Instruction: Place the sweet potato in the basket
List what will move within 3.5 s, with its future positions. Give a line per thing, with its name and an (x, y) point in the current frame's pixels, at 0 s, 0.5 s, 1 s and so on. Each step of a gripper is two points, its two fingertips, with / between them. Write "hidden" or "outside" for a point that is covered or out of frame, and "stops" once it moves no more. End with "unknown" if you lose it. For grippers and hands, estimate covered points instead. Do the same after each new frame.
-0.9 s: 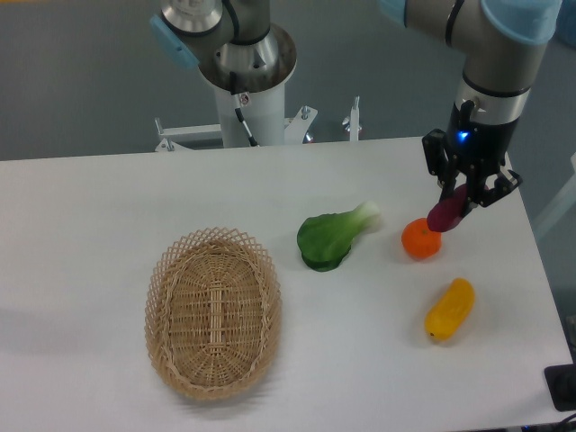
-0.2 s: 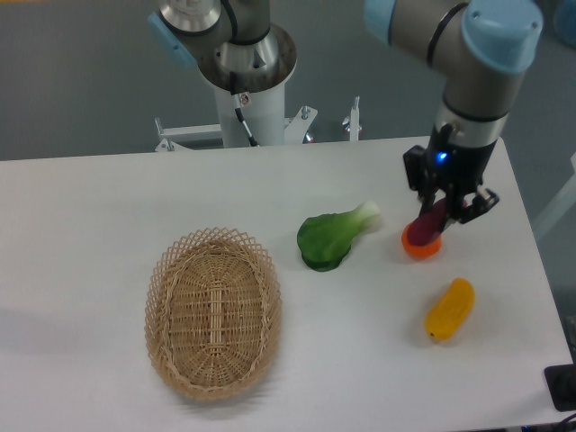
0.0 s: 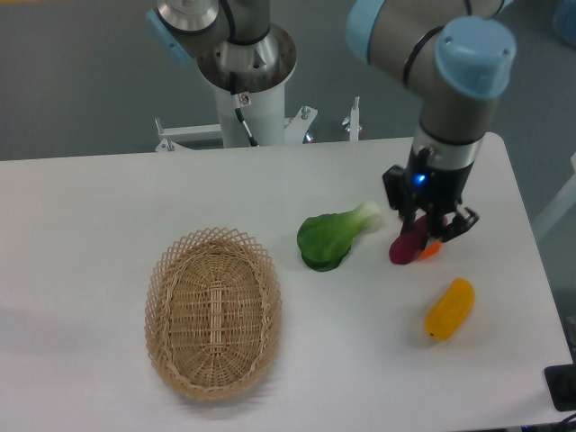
purple sweet potato: (412, 239) (337, 291) (239, 315) (220, 319) (207, 324) stops
gripper: (419, 246)/(401, 234) (346, 296)/(328, 286) (251, 316)/(233, 309) (217, 327)/(202, 319) (213, 329)/(196, 320) (222, 336)/(181, 313) (276, 336)/(226, 316) (378, 290)/(322, 269)

